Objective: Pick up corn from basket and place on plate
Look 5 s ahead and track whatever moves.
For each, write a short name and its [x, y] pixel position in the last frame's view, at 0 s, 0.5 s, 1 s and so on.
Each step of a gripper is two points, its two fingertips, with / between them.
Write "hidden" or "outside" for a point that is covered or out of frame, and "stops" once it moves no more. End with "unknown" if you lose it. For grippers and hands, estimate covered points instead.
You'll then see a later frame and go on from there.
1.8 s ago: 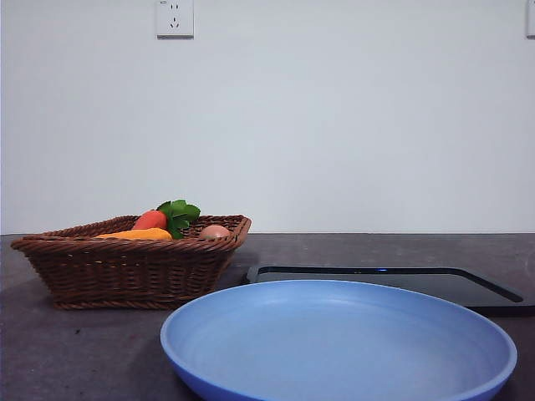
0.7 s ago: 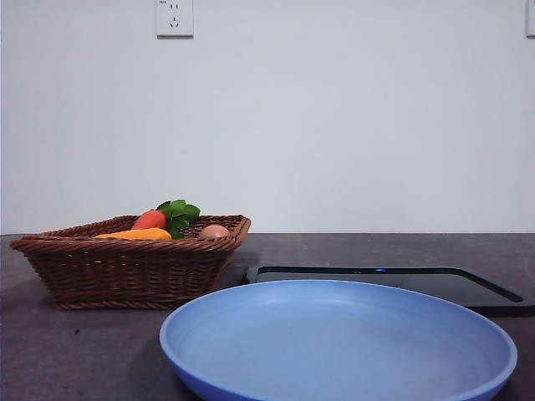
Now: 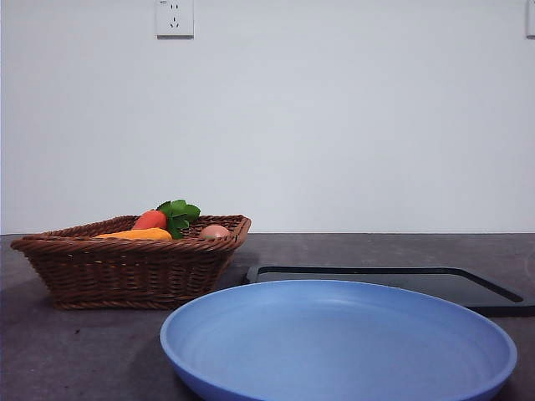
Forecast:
blue plate: [339, 345] [339, 345] [339, 345] [339, 345] [339, 345] [339, 345] [348, 283] [362, 197] [379, 85] [386, 73] [390, 88]
left gripper: outside outside outside outside outside outside outside [14, 121]/[70, 89] [95, 206]/[145, 209] [102, 246]/[145, 254] [103, 242]/[139, 251]
right gripper: outside outside outside [474, 135]/[520, 184] [439, 249]/[491, 288] [436, 314]/[467, 328] [447, 261]/[469, 269] [463, 175]/[482, 183] [498, 76]/[515, 88] [508, 59]/[527, 71] [511, 75]/[529, 88]

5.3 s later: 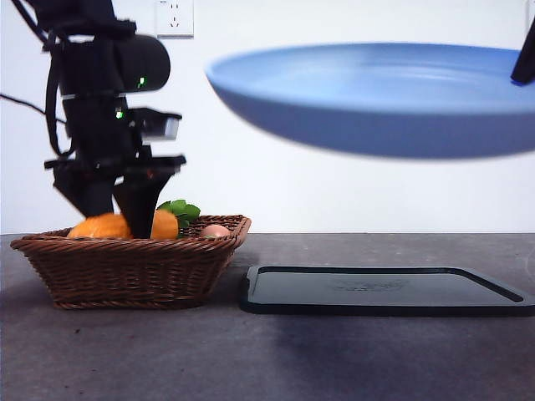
blue plate: [393, 99] [364, 176] [326, 205] [330, 199] [332, 196] [348, 216] [374, 256] [377, 272] stops
orange-yellow corn cob: [125, 230] [206, 143] [286, 121] [314, 179] [335, 183] [361, 208] [383, 254] [385, 263] stops
left gripper: [105, 231]/[142, 242] [180, 144]/[231, 148] [259, 124]/[314, 123] [285, 178]/[342, 181] [290, 151]/[352, 127] [291, 86]/[349, 47] [282, 35]/[339, 2] [282, 33]/[339, 0] [280, 34]/[338, 0] [281, 24]/[338, 0] [291, 13]/[346, 0]
right gripper: [516, 83]/[533, 95] [465, 158]/[480, 166] [417, 201]/[428, 206] [419, 194]/[430, 200] [421, 193]/[432, 198] [433, 214]/[443, 220] [451, 256]/[459, 261] [449, 265]/[468, 275] [462, 172]/[494, 192] outside outside

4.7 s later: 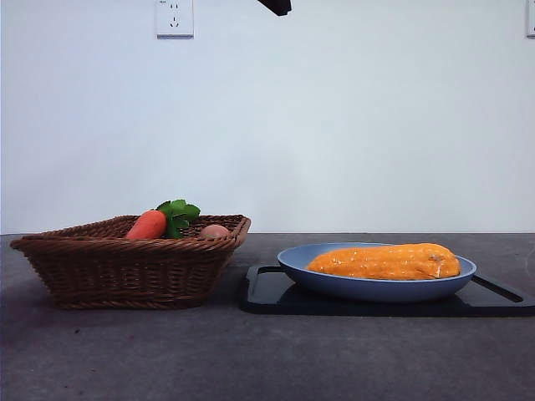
left gripper: [285, 14]/[341, 0] [297, 13]/[351, 0] outside outside outside outside outside outside outside outside outside

